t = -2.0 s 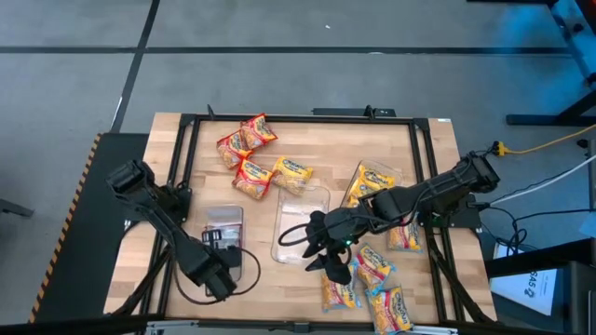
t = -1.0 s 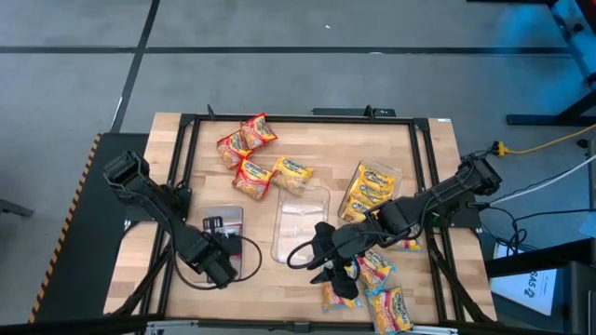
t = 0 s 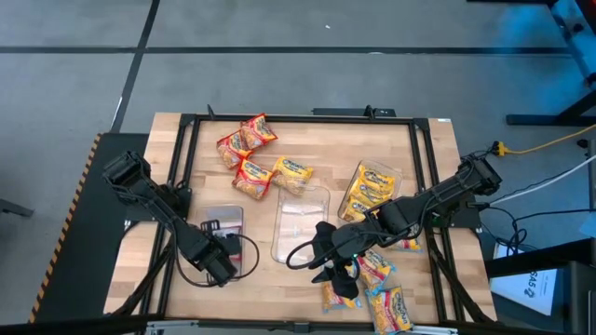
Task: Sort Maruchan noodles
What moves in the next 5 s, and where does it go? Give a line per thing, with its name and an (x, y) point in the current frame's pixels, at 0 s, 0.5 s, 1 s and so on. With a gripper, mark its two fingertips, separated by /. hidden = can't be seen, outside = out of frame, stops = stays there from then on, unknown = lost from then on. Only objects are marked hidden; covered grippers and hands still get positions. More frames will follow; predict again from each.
clear plastic container: (219, 245) (219, 245) (219, 245) (219, 245) (219, 244) (219, 243) (219, 241) (218, 235) (218, 229) (219, 222) (219, 218)
red noodle packet: (220, 251) (221, 254) (222, 256) (222, 256) (219, 245) (217, 231) (215, 210) (216, 206) (218, 203) (220, 199) (222, 196)
robot's left gripper: (220, 251)/(220, 255) (219, 256)/(219, 256) (221, 261)/(221, 261) (217, 254)/(217, 254) (222, 236)/(222, 236) (216, 220)/(216, 220) (214, 202)/(214, 202) (219, 201)/(219, 201) (220, 197)/(220, 197) (220, 191)/(221, 193) (221, 185)/(222, 188)

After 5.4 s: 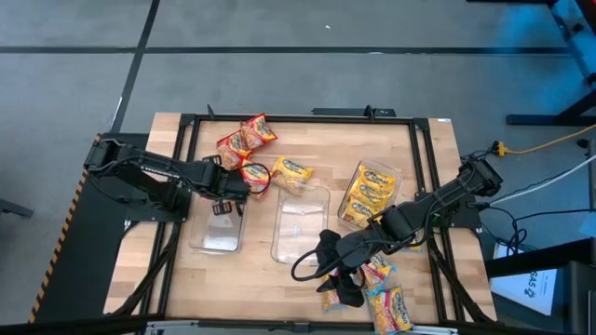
robot's left gripper: (222, 182)/(223, 185) (221, 180)/(222, 183) (217, 187)/(217, 190) (223, 213)/(223, 216) (224, 198)/(224, 200) (220, 191)/(220, 194) (227, 190)/(228, 192) (222, 192)/(222, 194) (219, 192)/(219, 195) (221, 153)/(222, 156) (205, 118)/(207, 120)
robot's right gripper: (317, 292)/(314, 280) (318, 293)/(315, 281) (319, 293)/(315, 281) (321, 291)/(318, 280) (321, 291)/(318, 280) (321, 291)/(318, 280) (321, 291)/(318, 280) (321, 291)/(318, 280) (322, 291)/(319, 279) (301, 177)/(310, 168) (297, 109)/(305, 104)

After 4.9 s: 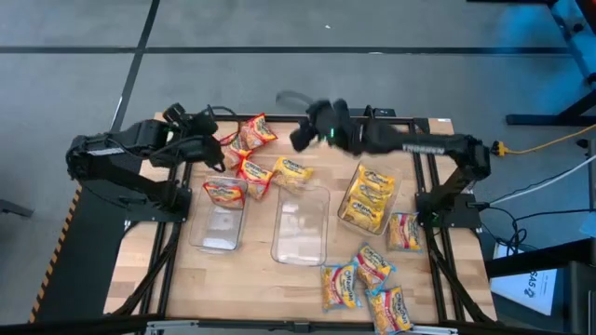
yellow noodle packet: (292, 175) (292, 175) (292, 175) (292, 175) (292, 175) (297, 163) (332, 141) (368, 147) (371, 174) (361, 191) (356, 201)
robot's left gripper: (208, 124)/(211, 126) (224, 129)/(226, 132) (240, 145)/(241, 147) (241, 147)/(242, 149) (241, 147)/(242, 149) (241, 147)/(242, 149) (264, 146)/(265, 148) (326, 164)/(326, 166) (339, 189)/(339, 192) (337, 200)/(337, 203) (333, 220)/(332, 223)
robot's right gripper: (297, 116)/(305, 110) (296, 115)/(301, 111) (296, 149)/(301, 146) (297, 170)/(303, 167) (301, 171)/(302, 170) (300, 163)/(300, 163) (338, 132)/(338, 132) (381, 144)/(381, 144) (381, 173)/(381, 173) (367, 195)/(367, 195) (362, 202)/(362, 202)

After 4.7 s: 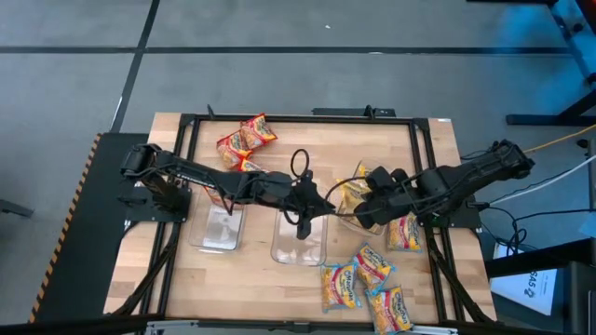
yellow noodle packet: (356, 196) (357, 205) (356, 209) (356, 213) stops
robot's left gripper: (335, 209)/(335, 213) (319, 221)/(318, 224) (302, 210)/(302, 214) (299, 213)/(299, 216) stops
robot's right gripper: (363, 197)/(363, 197) (363, 210)/(363, 210) (368, 207)/(368, 207) (362, 218)/(362, 218) (364, 227)/(364, 227) (367, 230)/(367, 230) (367, 227)/(367, 227) (364, 227)/(365, 226) (358, 231)/(364, 226) (357, 218)/(361, 215) (357, 219)/(358, 218)

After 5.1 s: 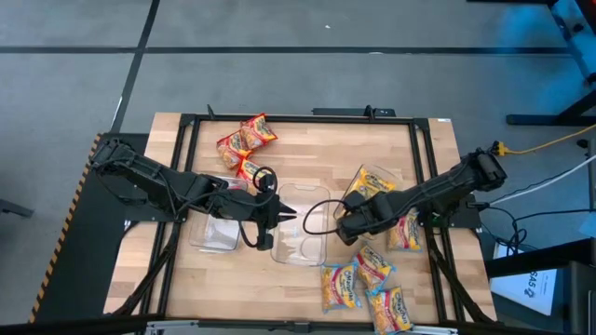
red noodle packet: (234, 149) (234, 149) (234, 149) (234, 149) (234, 149) (234, 149) (234, 149) (233, 149) (227, 147) (222, 146) (219, 164)
robot's left gripper: (296, 214)/(296, 217) (296, 213)/(296, 217) (284, 203)/(284, 207) (247, 183)/(248, 186) (239, 139)/(241, 141) (235, 124)/(237, 125) (228, 130)/(230, 133) (232, 137)/(235, 141) (232, 142)/(232, 142) (221, 134)/(221, 134) (211, 149)/(211, 149)
robot's right gripper: (356, 220)/(357, 219) (353, 223)/(354, 222) (346, 217)/(347, 216) (345, 207)/(346, 206) (333, 155)/(334, 155) (326, 148)/(327, 148) (324, 151)/(325, 151) (321, 152)/(321, 152) (319, 157)/(319, 157) (319, 158)/(319, 157) (318, 162)/(318, 162)

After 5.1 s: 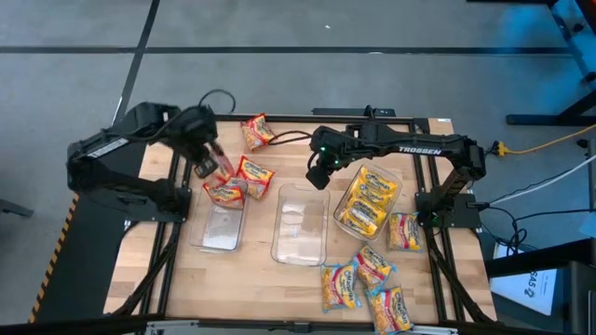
red noodle packet: (219, 168) (228, 199) (230, 208) (228, 213) (226, 214) (224, 215) stops
robot's left gripper: (209, 157)/(209, 157) (221, 188)/(221, 188) (234, 197)/(234, 197) (220, 201)/(220, 201) (216, 192)/(217, 193) (210, 207)/(211, 209) (224, 207)/(224, 211) (223, 205)/(222, 210) (235, 208)/(233, 213) (226, 216)/(223, 221) (228, 216)/(224, 220)
robot's right gripper: (317, 167)/(317, 166) (315, 192)/(316, 191) (316, 205)/(316, 204) (316, 204)/(316, 203) (316, 203)/(317, 202) (314, 210)/(315, 209) (314, 215)/(315, 214) stops

